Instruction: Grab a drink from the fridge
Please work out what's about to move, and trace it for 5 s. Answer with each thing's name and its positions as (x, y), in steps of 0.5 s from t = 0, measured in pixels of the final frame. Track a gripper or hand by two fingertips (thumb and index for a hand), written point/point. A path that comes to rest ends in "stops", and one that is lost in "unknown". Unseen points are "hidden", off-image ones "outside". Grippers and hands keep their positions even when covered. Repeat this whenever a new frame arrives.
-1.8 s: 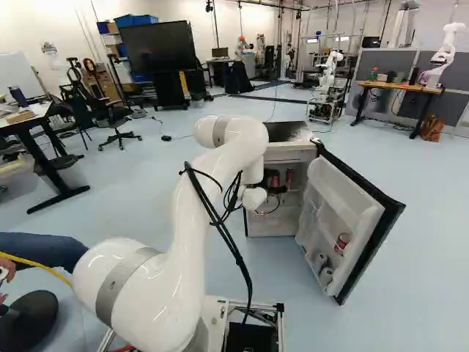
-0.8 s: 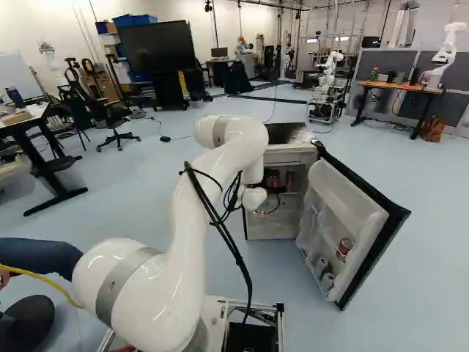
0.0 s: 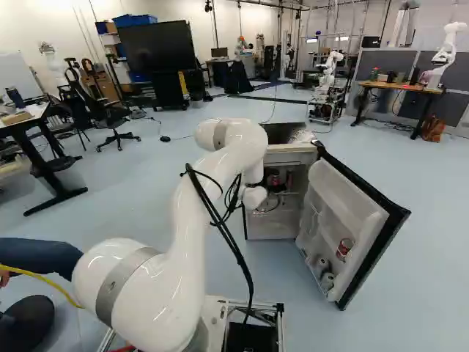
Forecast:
black robot gripper: (261, 186)/(286, 186) (262, 185)/(286, 185) (263, 184)/(286, 184) (265, 183)/(285, 183) (269, 183)/(281, 183) (270, 182)/(281, 182) (271, 181)/(282, 181) (272, 181)/(283, 181) (272, 182)/(285, 182) (271, 182)/(284, 182) (267, 181)/(282, 181)

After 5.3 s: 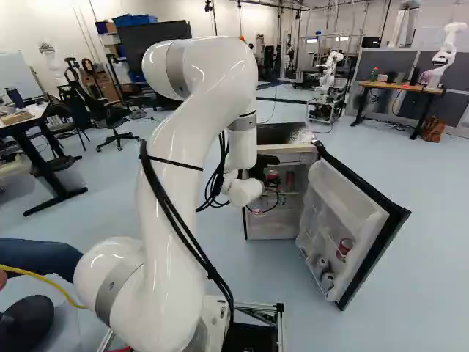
red soda can: (273, 180) (268, 177) (267, 172) (265, 166) (265, 158) (263, 149) (263, 140) (264, 136) stops
black robot gripper: (265, 181)/(280, 181) (261, 177)/(276, 177) (259, 172)/(275, 172) (257, 167)/(273, 167) (256, 159)/(273, 159) (255, 150)/(271, 149) (255, 142)/(271, 140) (256, 136)/(272, 135) stops

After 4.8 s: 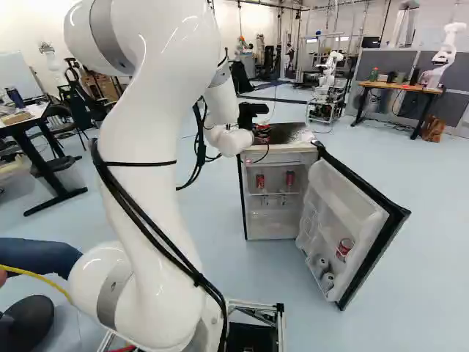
black robot gripper: (256, 133)/(270, 132) (254, 133)/(273, 132) (252, 133)/(276, 132) (251, 133)/(278, 132) (253, 131)/(283, 131) (255, 130)/(287, 130) (267, 128)/(299, 128) (279, 127)/(311, 130) (290, 128)/(323, 133) (298, 131)/(335, 138) (306, 134)/(346, 143)
human hand: (0, 288)/(0, 279) (0, 288)/(0, 279) (0, 288)/(0, 279) (0, 288)/(0, 279) (0, 288)/(0, 279) (0, 288)/(0, 279) (0, 288)/(0, 279) (2, 288)/(0, 278) (5, 284)/(0, 275) stops

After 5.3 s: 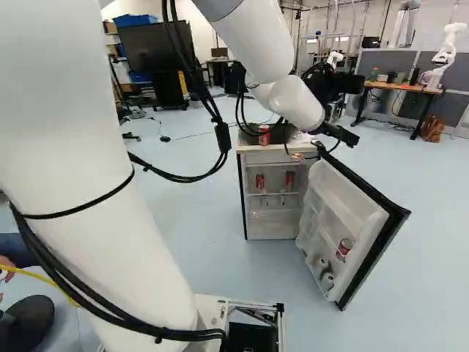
black robot gripper: (311, 136)/(352, 146) (320, 141)/(361, 156) (332, 144)/(374, 162) (344, 149)/(385, 169) (354, 154)/(396, 175) (365, 160)/(406, 183) (375, 166)/(416, 190) (377, 173)/(416, 197) (374, 181)/(412, 205) (371, 184)/(407, 210) (366, 186)/(403, 213)

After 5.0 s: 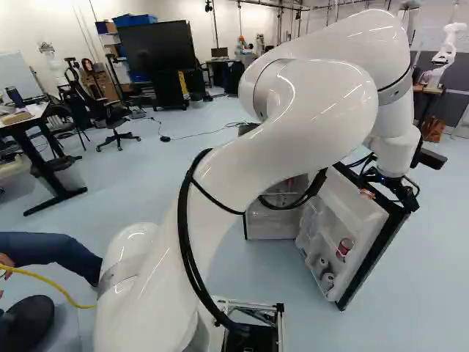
black mini fridge door with white lining: (350, 222) (338, 225) (318, 224) (301, 222) (290, 217) (285, 212) (282, 207) (280, 203) (280, 200) stops
black robot gripper: (366, 186)/(403, 213) (356, 191)/(391, 217) (342, 192)/(376, 220) (330, 194)/(363, 222) (318, 196)/(350, 223) (307, 199)/(338, 225) (297, 202)/(328, 226) (289, 201)/(321, 224) (280, 201)/(315, 221) (271, 205)/(307, 219) (262, 209)/(298, 217)

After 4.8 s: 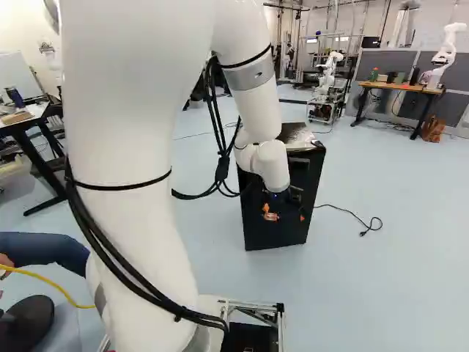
black robot gripper: (265, 209)/(302, 219) (261, 207)/(296, 213) (261, 201)/(295, 203) (260, 191)/(293, 192) (257, 182)/(290, 181) (253, 177)/(286, 176) (249, 174)/(282, 173) (245, 172)/(278, 171) (244, 169)/(277, 169) stops

